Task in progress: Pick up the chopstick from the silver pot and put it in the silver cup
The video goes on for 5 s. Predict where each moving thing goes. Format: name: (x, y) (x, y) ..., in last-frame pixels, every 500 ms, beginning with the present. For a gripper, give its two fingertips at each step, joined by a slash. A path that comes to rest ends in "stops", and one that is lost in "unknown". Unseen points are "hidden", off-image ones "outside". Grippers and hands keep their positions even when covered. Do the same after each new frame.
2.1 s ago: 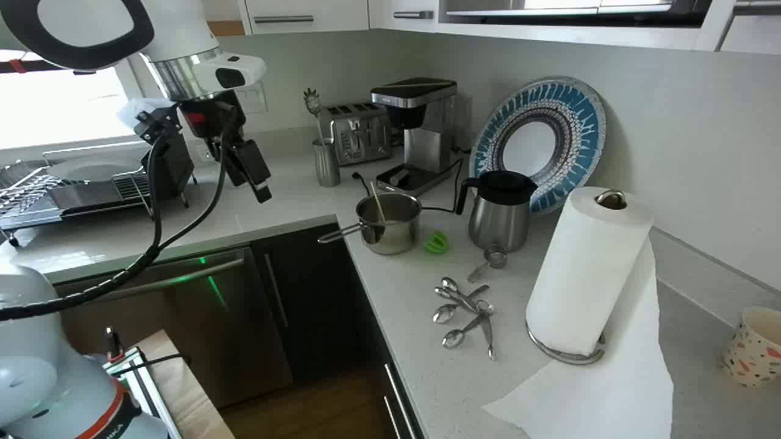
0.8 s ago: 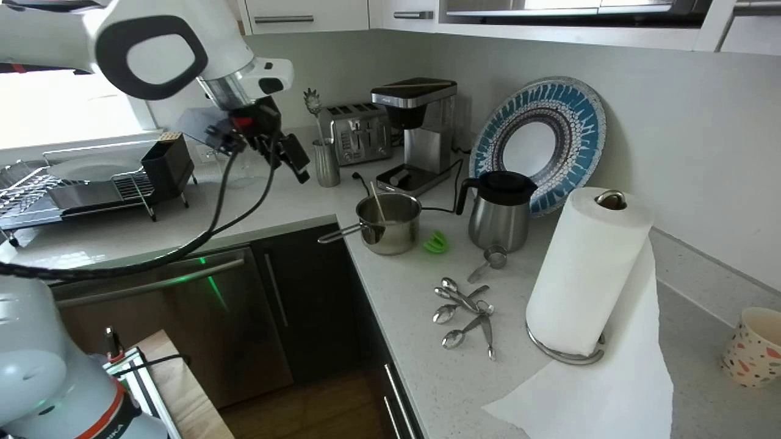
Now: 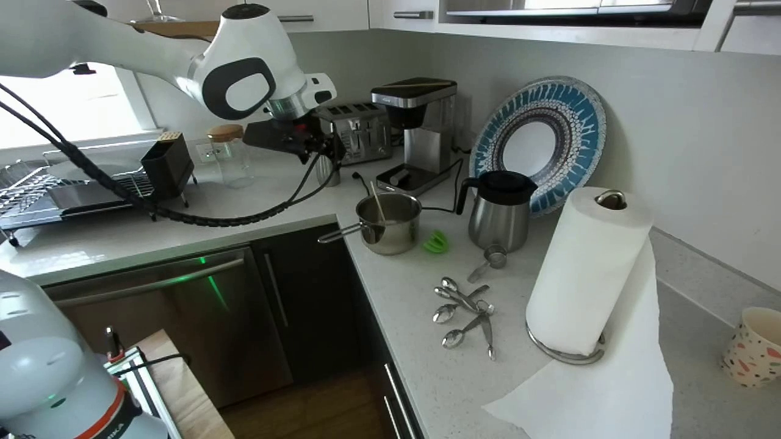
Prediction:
wooden chopstick: (379, 210) (379, 210) (379, 210) (379, 210) (379, 207) (379, 200) (377, 189) (370, 144) (362, 105) (349, 77) hidden
gripper: (339, 169)/(308, 163) (350, 172)/(321, 180) (367, 172)/(340, 184) (375, 174)/(352, 190) (377, 186)/(365, 192) (381, 189)/(377, 191) (383, 161)/(382, 162) (382, 107)/(380, 108) (346, 59)/(344, 60) (340, 35)/(337, 36) (325, 4)/(323, 4)

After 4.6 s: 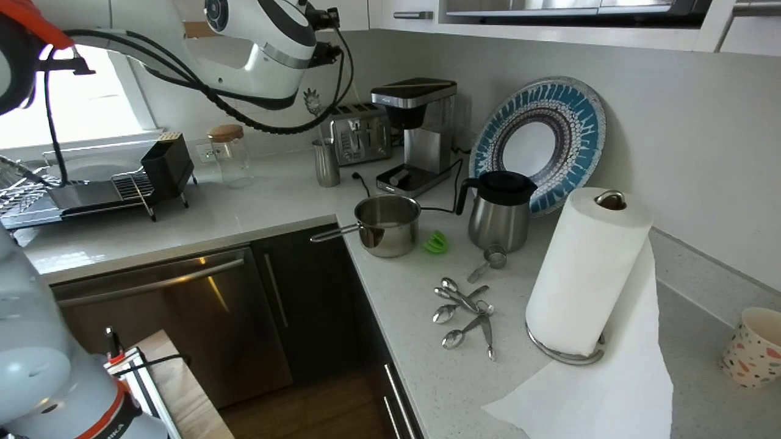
wooden chopstick: (347, 69) hidden hidden hidden hidden hidden (334, 113) (327, 122) (323, 125) (327, 126) (332, 127)
gripper: (337, 23)/(334, 23) (321, 10)/(318, 10) (310, 28)/(308, 27) (302, 55)/(300, 55) (301, 92)/(299, 91) (315, 75)/(312, 75) (332, 52)/(330, 52) (318, 64)/(316, 63) (309, 81)/(307, 80) (319, 86)/(317, 86) (330, 76)/(327, 75)

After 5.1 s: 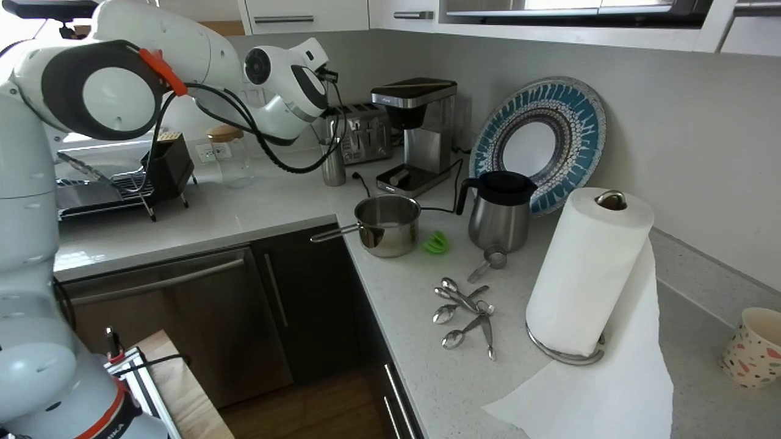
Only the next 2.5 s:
wooden chopstick: (333, 127) (333, 136) (333, 144) (333, 149) stops
gripper: (330, 75)/(328, 75) (331, 81)/(328, 80) (339, 88)/(321, 83) (305, 78)/(277, 67) (293, 87)/(265, 75) (288, 105)/(259, 94)

